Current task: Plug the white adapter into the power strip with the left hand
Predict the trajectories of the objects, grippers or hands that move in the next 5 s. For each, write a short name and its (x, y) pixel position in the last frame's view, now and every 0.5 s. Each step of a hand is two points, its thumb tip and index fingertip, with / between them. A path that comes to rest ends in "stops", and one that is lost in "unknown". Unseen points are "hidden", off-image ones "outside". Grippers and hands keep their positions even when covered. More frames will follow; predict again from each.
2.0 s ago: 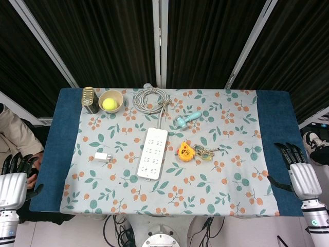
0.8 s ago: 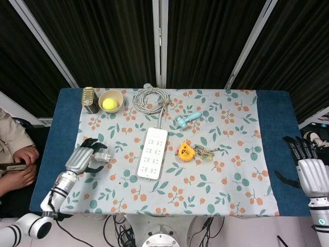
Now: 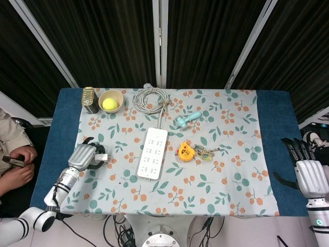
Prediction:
white adapter: (102, 157) (111, 157) (113, 158) (113, 158) (113, 157) (131, 155) (141, 154) (144, 154) stops
left robot hand: (103, 162)/(104, 153) (110, 163)/(115, 152) (111, 164)/(117, 151) (111, 164)/(113, 152) (112, 162)/(112, 152) (128, 159)/(130, 150) (141, 159)/(145, 149) (144, 159)/(149, 150) stops
human hand on the right: (14, 157)/(26, 162) (16, 157)/(29, 160) (16, 158)/(30, 161) (16, 158)/(30, 162) (16, 157)/(30, 161) (15, 162)/(28, 161) (17, 164)/(29, 161) (19, 161)/(32, 163) (23, 160)/(34, 163) stops

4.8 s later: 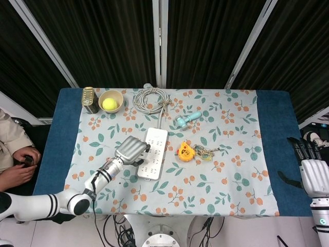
left robot hand: (143, 161)/(148, 151) (143, 161)/(148, 151) (143, 161)/(149, 150) (144, 163)/(154, 148) (144, 165)/(157, 146) (148, 160)/(158, 144) (154, 158)/(159, 147) (153, 164)/(162, 151) (155, 166)/(163, 153) (154, 165)/(163, 153) (159, 166)/(168, 154)

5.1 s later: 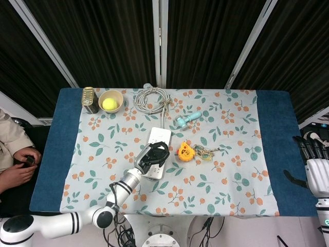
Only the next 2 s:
left robot hand: (160, 166)/(169, 154) (160, 166)/(169, 154) (157, 165)/(166, 152) (115, 159)/(119, 140) (73, 153)/(72, 127)
right robot hand: (284, 170)/(293, 137) (284, 171)/(293, 137) (284, 171)/(293, 137) (282, 170)/(289, 136) (279, 169)/(286, 135)

